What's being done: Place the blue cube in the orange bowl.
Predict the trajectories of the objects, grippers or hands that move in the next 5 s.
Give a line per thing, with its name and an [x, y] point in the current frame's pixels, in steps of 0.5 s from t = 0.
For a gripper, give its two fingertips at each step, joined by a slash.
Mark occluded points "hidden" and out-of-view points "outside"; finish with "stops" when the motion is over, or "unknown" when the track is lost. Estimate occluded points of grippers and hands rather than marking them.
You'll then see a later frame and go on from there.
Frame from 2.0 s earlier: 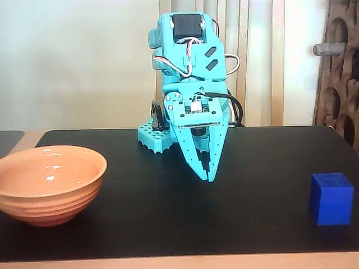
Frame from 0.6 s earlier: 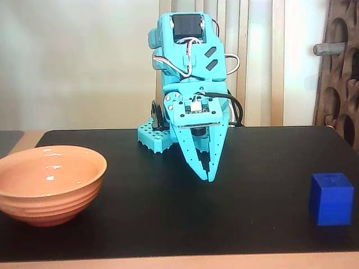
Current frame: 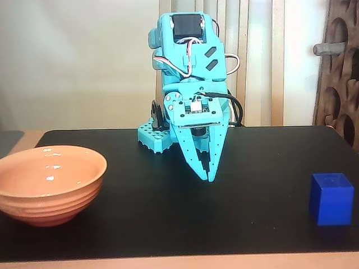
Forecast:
gripper: [208, 181]/[208, 181] [209, 184]/[176, 187] [208, 182]/[157, 187] [208, 182]/[158, 187] [214, 133]/[159, 139] [242, 111]/[182, 122] [297, 116]/[234, 132] outside/[311, 171] outside/[326, 174] outside/[318, 178] outside/[310, 193]

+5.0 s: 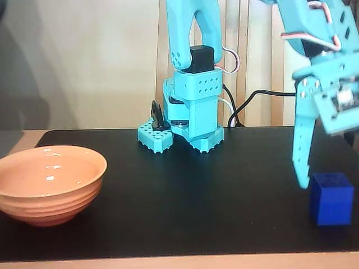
blue cube: [332, 200] [327, 199] [315, 197] [339, 196] [340, 193] [335, 177] [304, 153] [231, 126] [146, 93] [84, 101] [51, 121]
gripper: outside/[310, 193] [352, 201]/[294, 209] [332, 207]/[278, 211] [356, 196]/[324, 203] [357, 194]/[325, 201] [357, 178]/[323, 188] [329, 152]/[291, 164] [257, 131]/[218, 140] [169, 91]/[133, 96] [88, 104]/[62, 103] [52, 123]/[34, 119]

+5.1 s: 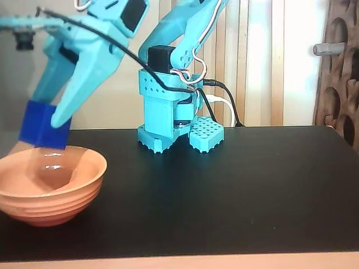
blue cube: [45, 125] [42, 145] [44, 155] [52, 170] [46, 179] [41, 180] stops
gripper: [50, 130]/[32, 125] [46, 151]/[28, 144] [48, 159]/[28, 152] [58, 178]/[37, 170] [51, 190]/[31, 182] [42, 190]/[25, 181] [44, 191]/[23, 181] [48, 192]/[17, 177] [46, 189]/[15, 175] [37, 150]/[1, 140] [48, 96]/[5, 92]

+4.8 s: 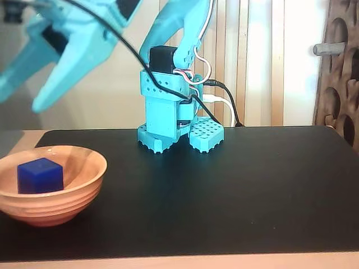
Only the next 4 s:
gripper: [33, 112]/outside [78, 84]/[29, 81] [144, 92]/[88, 92] [189, 123]/[132, 126] [194, 155]/[141, 158] [194, 176]/[142, 179] [193, 182]/[142, 184] [190, 185]/[172, 185] [190, 182]/[190, 182]

